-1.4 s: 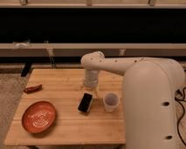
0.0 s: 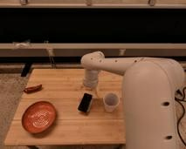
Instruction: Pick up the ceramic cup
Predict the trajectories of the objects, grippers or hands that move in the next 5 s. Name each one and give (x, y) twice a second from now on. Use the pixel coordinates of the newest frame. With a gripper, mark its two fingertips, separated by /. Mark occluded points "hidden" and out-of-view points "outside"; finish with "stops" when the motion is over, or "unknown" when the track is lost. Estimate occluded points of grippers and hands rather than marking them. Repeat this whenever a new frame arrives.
white ceramic cup: (111, 102) (111, 102) (111, 102) (111, 102) (111, 102) (111, 102) (111, 102) (110, 101) (110, 100) (111, 96) (112, 92)
robot's right gripper: (97, 97)/(78, 92) (97, 97)/(78, 92) (97, 97)/(78, 92) (97, 95)/(78, 90) (99, 94)/(81, 88) (108, 97)/(89, 88) (109, 100)/(91, 91) (107, 101)/(96, 96) (104, 98)/(102, 97) (104, 94)/(103, 93) (105, 90)/(103, 90)

